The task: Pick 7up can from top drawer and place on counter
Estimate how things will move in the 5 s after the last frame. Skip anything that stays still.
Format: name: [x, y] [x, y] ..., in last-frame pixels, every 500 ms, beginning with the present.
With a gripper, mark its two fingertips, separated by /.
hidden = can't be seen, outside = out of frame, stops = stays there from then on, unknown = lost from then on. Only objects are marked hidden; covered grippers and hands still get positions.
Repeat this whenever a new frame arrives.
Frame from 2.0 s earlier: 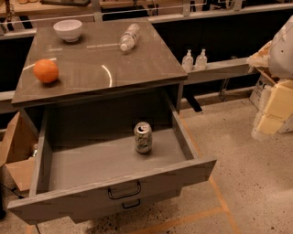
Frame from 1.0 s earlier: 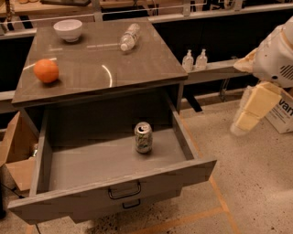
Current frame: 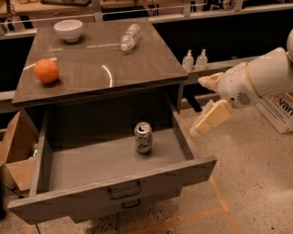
green and silver 7up can: [143, 138] [143, 138] [143, 138] [143, 138] [143, 138] [143, 138] [143, 138] [146, 135] [148, 133] [163, 119] [176, 105]
robot gripper with yellow fingers: [193, 133]/[199, 80] [173, 138]/[180, 87] [157, 142]/[163, 94] [151, 148]/[158, 104] [147, 151]/[155, 109] [143, 152]/[152, 111] [139, 153]/[150, 113] [141, 146]/[150, 117] [144, 140]/[151, 121] [158, 126]/[165, 107] [172, 112]/[179, 93]

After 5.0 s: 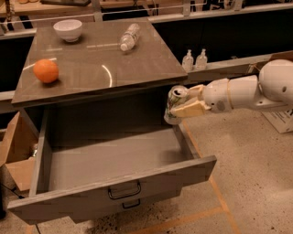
green and silver 7up can: [176, 105] [180, 87] [173, 66] [158, 49] [136, 41] [119, 38] [106, 39] [100, 44] [94, 48] [89, 51] [85, 55]
robot gripper with yellow fingers: [172, 112]/[179, 93] [177, 93]/[184, 74] [170, 71]/[178, 52] [156, 53]/[163, 36] [136, 44]/[142, 28] [117, 41]/[123, 27] [103, 42]/[110, 29] [98, 46]/[105, 33] [92, 50]/[99, 37] [87, 54]/[95, 41] [83, 59]/[90, 45]

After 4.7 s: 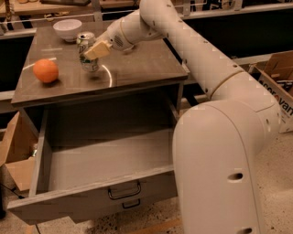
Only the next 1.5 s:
green and silver 7up can: [87, 52] [84, 56] [82, 59] [80, 61]
robot gripper with yellow fingers: [85, 56]/[93, 42] [81, 61]/[89, 47] [83, 69]/[95, 47] [87, 80]/[105, 46]

